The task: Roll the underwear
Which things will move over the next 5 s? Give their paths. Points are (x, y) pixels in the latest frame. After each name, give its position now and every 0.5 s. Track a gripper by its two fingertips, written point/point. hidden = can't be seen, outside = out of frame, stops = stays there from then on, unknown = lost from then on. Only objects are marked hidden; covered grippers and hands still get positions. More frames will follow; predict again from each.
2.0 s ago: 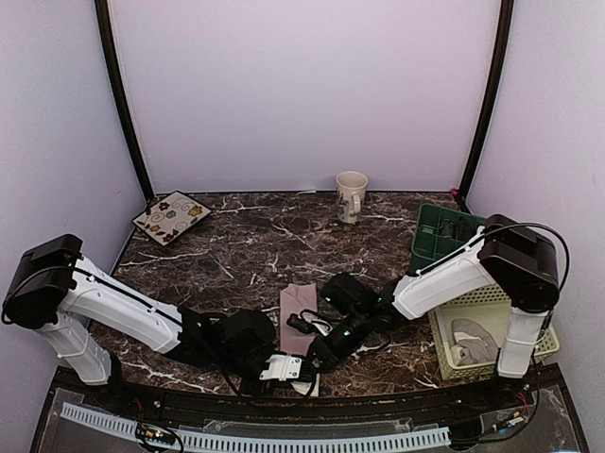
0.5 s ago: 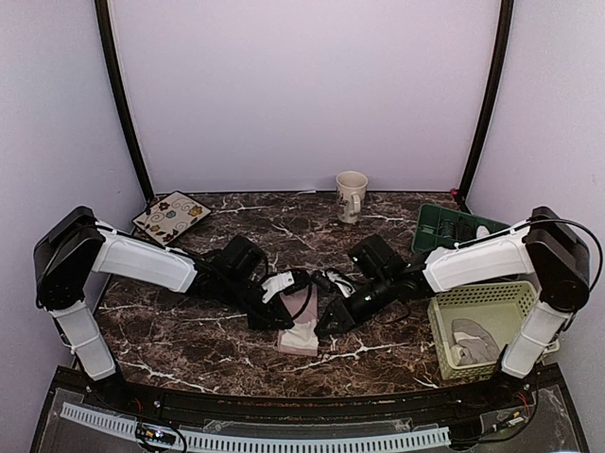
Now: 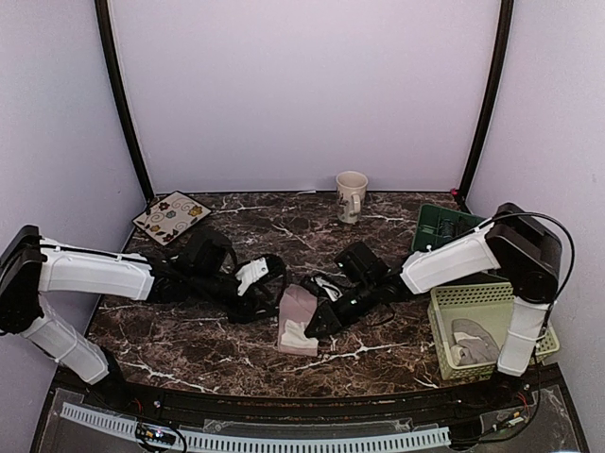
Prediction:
pink underwear: (299, 320) (297, 320) (295, 319) (294, 320) (292, 322) (291, 323) (292, 323) (288, 341) (287, 348) (287, 348) (287, 342)
robot's left gripper: (273, 299)/(277, 314) (288, 334)/(287, 354) (289, 348)/(288, 354) (288, 352)/(288, 354) (288, 351)/(288, 352) (288, 352)/(288, 352) (287, 349)/(287, 351) (243, 295)/(247, 308) (244, 316)/(247, 339) (278, 345)/(276, 366) (284, 364)/(283, 368)
robot's right gripper: (307, 334)/(311, 333) (303, 337)/(306, 335) (303, 335)/(308, 333) (324, 324)/(330, 314) (307, 361)/(309, 344) (299, 362)/(300, 344) (295, 351)/(295, 349) (287, 370)/(287, 369) (289, 368)/(289, 367) (288, 367)/(289, 367) (291, 362)/(293, 360)

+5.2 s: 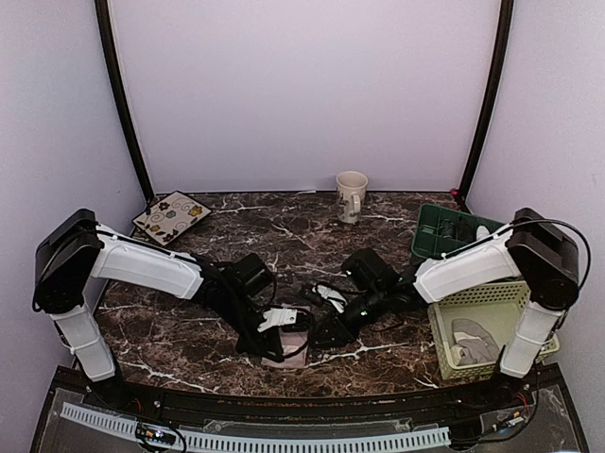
pink underwear: (286, 340) (289, 336) (288, 335) (286, 335) (281, 340) (275, 345) (276, 345) (281, 344) (286, 341) stops
robot's left gripper: (282, 358)/(281, 360) (288, 353)/(288, 354) (288, 352)/(288, 353) (285, 348)/(285, 349) (248, 287)/(252, 300) (246, 314)/(247, 337) (265, 349)/(263, 371) (269, 359)/(268, 365) (275, 355)/(274, 359) (279, 355)/(279, 357) (280, 356)/(280, 357)
robot's right gripper: (312, 345)/(316, 339) (317, 355)/(321, 341) (300, 364)/(301, 349) (296, 354)/(296, 352) (288, 369)/(288, 367) (282, 365)/(283, 364) (283, 364)/(284, 364) (297, 344)/(303, 339) (331, 281)/(360, 259) (316, 361)/(325, 326) (290, 368)/(292, 341)

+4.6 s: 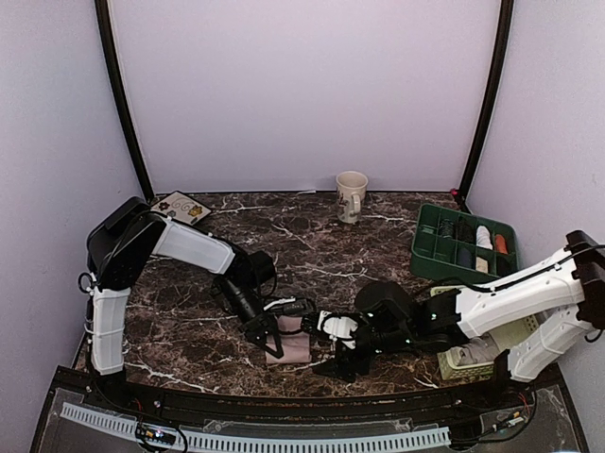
pink underwear: (288, 340) (287, 340) (284, 342) (279, 346) (275, 350) (276, 350) (279, 348) (283, 341) (285, 343) (287, 346) (289, 349)
robot's left gripper: (280, 356)/(280, 357) (280, 356)/(279, 357) (280, 354)/(279, 356) (240, 266)/(248, 283) (219, 246)/(232, 283) (254, 339)/(252, 369) (271, 359)/(271, 363) (276, 348)/(276, 351) (283, 353)/(283, 354) stops
robot's right gripper: (314, 371)/(320, 338) (289, 368)/(291, 343) (290, 361)/(290, 353) (289, 370)/(290, 363) (278, 368)/(279, 365) (279, 366)/(281, 365) (281, 364)/(283, 363) (311, 347)/(320, 337) (320, 365)/(324, 344) (294, 368)/(295, 347) (291, 360)/(292, 353)

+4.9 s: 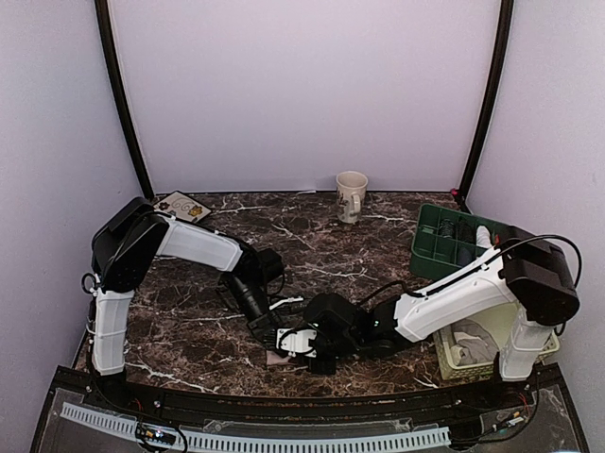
pink underwear: (288, 347) (290, 354) (289, 359) (285, 361) (287, 362) (289, 365) (290, 369) (289, 369) (287, 368) (285, 367) (291, 364)
robot's left gripper: (284, 355)/(285, 356) (275, 346)/(277, 351) (246, 295)/(250, 315) (269, 335)/(268, 362) (284, 357)/(283, 366) (290, 367)/(290, 371) (288, 368)/(287, 370) (288, 367)/(288, 368) (287, 366)/(287, 367) (285, 365)/(285, 366) (275, 345)/(277, 349)
robot's right gripper: (291, 361)/(292, 352) (293, 362)/(294, 356) (289, 364)/(290, 361) (288, 362)/(289, 361) (289, 360)/(290, 359) (325, 346)/(332, 336) (323, 374)/(327, 356) (299, 386)/(302, 364) (292, 383)/(294, 362) (290, 380)/(293, 362) (290, 375)/(291, 369)

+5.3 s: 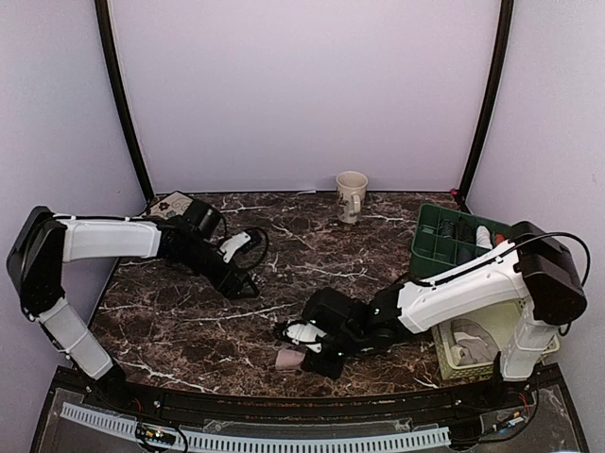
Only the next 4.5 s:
pink underwear: (297, 360) (365, 312) (434, 263) (460, 251) (450, 254) (436, 248) (430, 247) (422, 249) (437, 256) (444, 260)
green divided organizer tray: (463, 245) (463, 245) (463, 245) (463, 245) (458, 245) (448, 243) (447, 243) (447, 243) (460, 246) (466, 248)
robot's left gripper: (243, 279)/(258, 294) (205, 208)/(236, 225) (199, 208)/(233, 220) (197, 212)/(231, 225) stops
robot's right gripper: (305, 365)/(307, 360) (345, 268)/(350, 267) (451, 219)/(456, 221) (460, 245)/(465, 246) (448, 249)/(453, 250) (434, 238)/(439, 240) (430, 240)/(435, 241) (423, 256)/(428, 259) (441, 267)/(446, 269) (438, 264)/(451, 267)

